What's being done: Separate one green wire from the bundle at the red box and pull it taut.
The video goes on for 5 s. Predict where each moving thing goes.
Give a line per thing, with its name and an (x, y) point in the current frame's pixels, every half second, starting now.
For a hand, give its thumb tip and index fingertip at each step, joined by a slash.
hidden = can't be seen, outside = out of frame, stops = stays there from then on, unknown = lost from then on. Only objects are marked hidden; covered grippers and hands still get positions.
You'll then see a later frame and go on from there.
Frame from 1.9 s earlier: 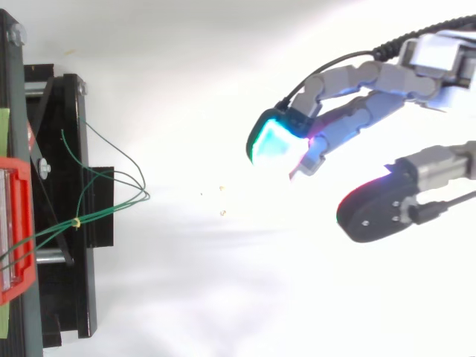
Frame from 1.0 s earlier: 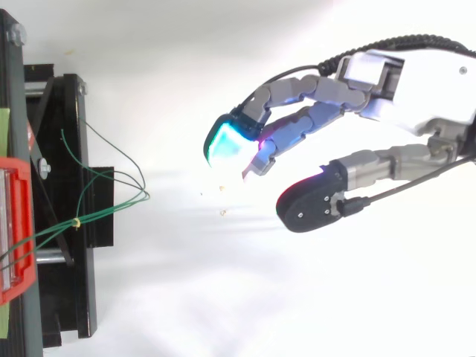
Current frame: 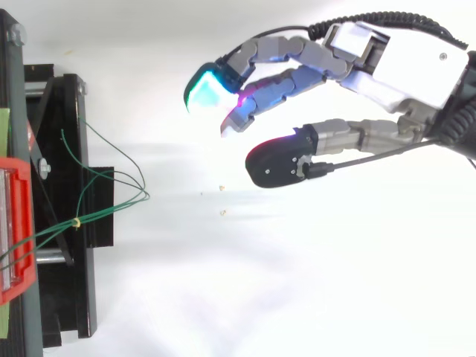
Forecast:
green wire bundle: (93, 202) (93, 202) (93, 203) (93, 203) (93, 204) (93, 203) (95, 206) (99, 214) (105, 221) (105, 219) (103, 215)
five-fingered robot hand: (245, 161)/(196, 118) (212, 170)/(167, 126) (189, 185)/(143, 142) (167, 202)/(121, 162) (145, 219)/(100, 181) (130, 234)/(86, 194) (122, 248)/(80, 209) (115, 274)/(75, 237) (113, 293)/(75, 260) (115, 286)/(80, 257) (116, 271)/(84, 247)

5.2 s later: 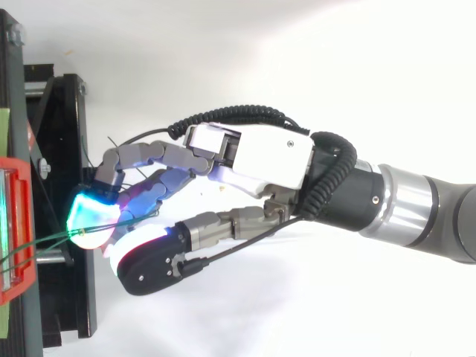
green wire bundle: (103, 213) (106, 220) (110, 226) (113, 231) (115, 234) (118, 239) (122, 246) (125, 251) (125, 253) stops
five-fingered robot hand: (117, 266)/(85, 244) (109, 267)/(85, 251) (101, 268)/(85, 258) (96, 269)/(86, 265) (94, 270)/(88, 272) (98, 278)/(92, 275) (104, 288)/(97, 276) (110, 297)/(101, 276) (112, 294)/(103, 271) (105, 282)/(102, 271) (101, 280)/(99, 274)

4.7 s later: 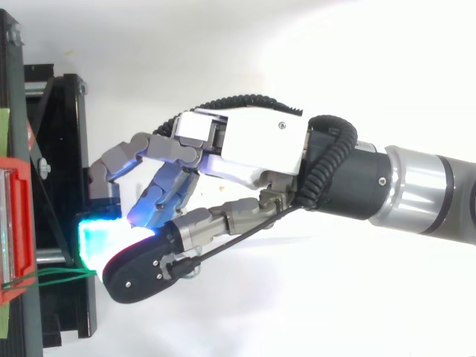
green wire bundle: (125, 255) (128, 255) (130, 254) (130, 250) (130, 241) (128, 235) (126, 230) (123, 229) (121, 225) (120, 221) (120, 220)
five-fingered robot hand: (102, 275)/(101, 271) (101, 283)/(97, 276) (99, 287)/(95, 279) (96, 279)/(93, 275) (96, 264)/(95, 264) (104, 263)/(100, 255) (112, 263)/(105, 246) (114, 269)/(106, 250) (108, 252)/(105, 247) (102, 234)/(105, 240) (100, 232)/(107, 239)

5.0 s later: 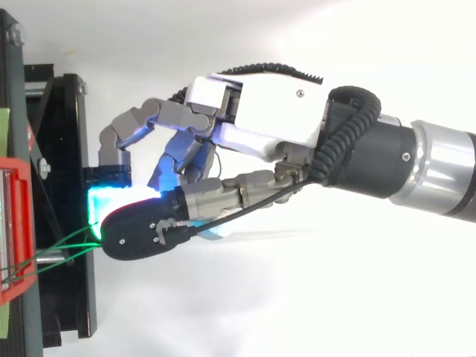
green wire bundle: (120, 220) (116, 221) (115, 222) (116, 229) (115, 233) stops
five-fingered robot hand: (100, 232)/(107, 239) (129, 234)/(136, 241) (150, 237)/(156, 243) (153, 254)/(159, 257) (151, 265)/(157, 266) stops

